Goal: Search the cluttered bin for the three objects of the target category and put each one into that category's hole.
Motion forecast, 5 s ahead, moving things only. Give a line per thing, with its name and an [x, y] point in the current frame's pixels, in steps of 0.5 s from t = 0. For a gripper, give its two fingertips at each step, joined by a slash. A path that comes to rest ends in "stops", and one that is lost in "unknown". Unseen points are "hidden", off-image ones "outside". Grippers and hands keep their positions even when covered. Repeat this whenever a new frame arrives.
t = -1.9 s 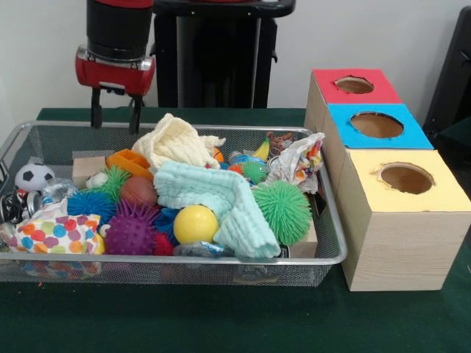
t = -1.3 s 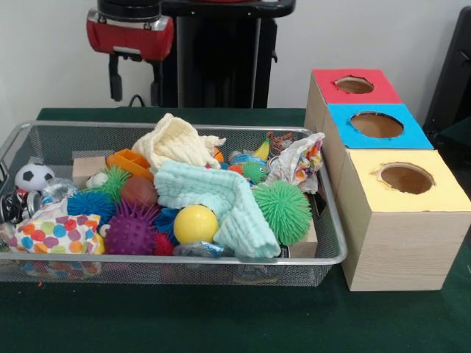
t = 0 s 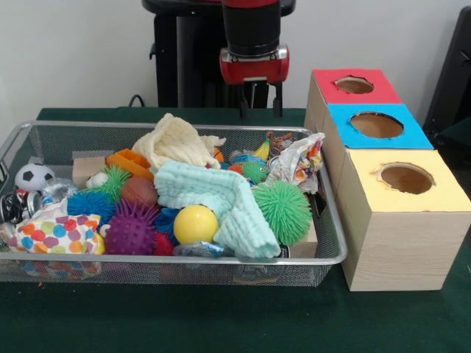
gripper: [270, 118]/[245, 120] [290, 132]/[267, 135] [292, 143]/[270, 145] [291, 137]/[269, 139] [291, 118]/[268, 120] [294, 103]/[273, 105] [297, 105]/[277, 107] [291, 106]/[272, 108] [285, 106]/[265, 107] [284, 111]/[264, 111] [285, 116]/[264, 116]

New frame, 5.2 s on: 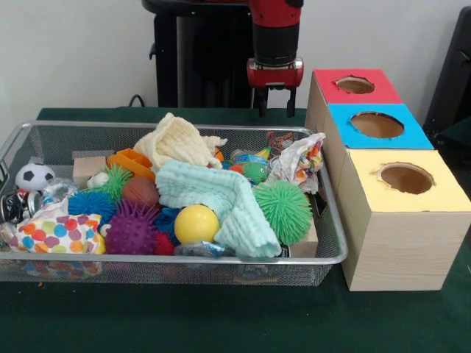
gripper: [285, 117]/[265, 118] [289, 125]/[270, 125] [290, 126]/[271, 127] [290, 126]/[271, 127] [290, 126]/[271, 127] [290, 127]/[271, 128] [289, 129]/[270, 130] [287, 130]/[267, 131] [285, 130]/[266, 131] stops

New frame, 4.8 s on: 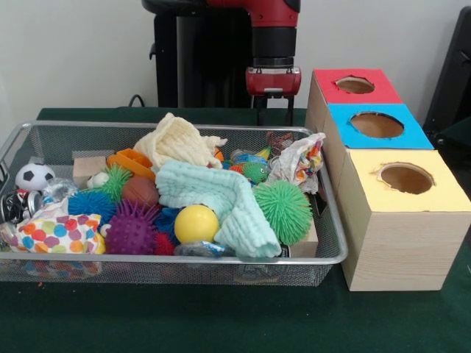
tangled reddish-brown toy: [280, 143] [280, 143] [280, 143] [280, 143] [280, 142] [269, 140] [264, 143] [263, 143] [261, 143] stops
gripper: [283, 130]/[263, 130] [284, 129]/[263, 129] [283, 128]/[261, 128] [282, 130]/[261, 131] [293, 132]/[272, 133] [296, 133]/[276, 135] [296, 134]/[276, 135] [295, 134]/[274, 135] [292, 133]/[271, 134] [289, 131]/[267, 132] [286, 130]/[266, 131]

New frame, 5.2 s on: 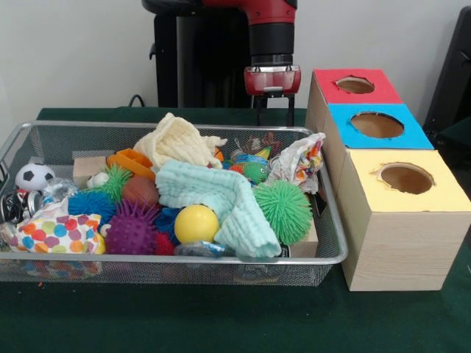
gripper: [284, 130]/[263, 131] [276, 132]/[256, 132] [273, 138]/[253, 138] [272, 144]/[252, 145] [271, 144]/[251, 145] [256, 145]/[256, 145] [259, 145]/[253, 145] [266, 145]/[246, 145] [265, 144]/[245, 144] [270, 132]/[249, 131] [270, 131]/[249, 131]

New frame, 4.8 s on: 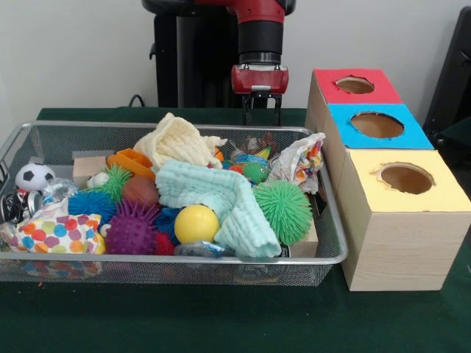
tangled reddish-brown toy: [254, 143] [254, 143] [255, 143] [257, 140] [256, 141] [252, 141] [248, 140] [241, 137] [242, 133] [240, 137] [240, 140]
gripper: [270, 131]/[249, 131] [270, 131]/[249, 131] [266, 135]/[245, 135] [265, 143]/[245, 142] [262, 144]/[249, 144] [256, 144]/[256, 144] [248, 142]/[248, 142] [243, 129]/[243, 129] [245, 123]/[245, 123] [247, 116]/[247, 116] [247, 114]/[247, 114]

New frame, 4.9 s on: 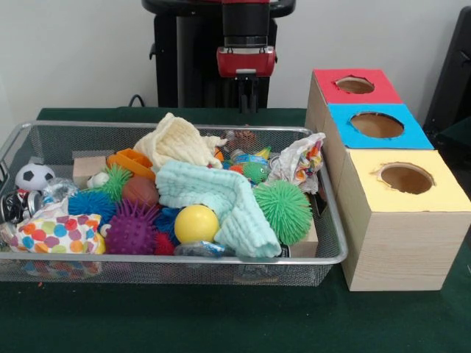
gripper: [247, 114]/[247, 114] [262, 113]/[242, 113] [261, 114]/[240, 115] [250, 117]/[229, 116] [241, 120]/[221, 119] [242, 127]/[221, 126] [244, 132]/[223, 131] [244, 141]/[223, 140] [244, 144]/[224, 144] [238, 144]/[229, 144] [231, 143]/[231, 143]

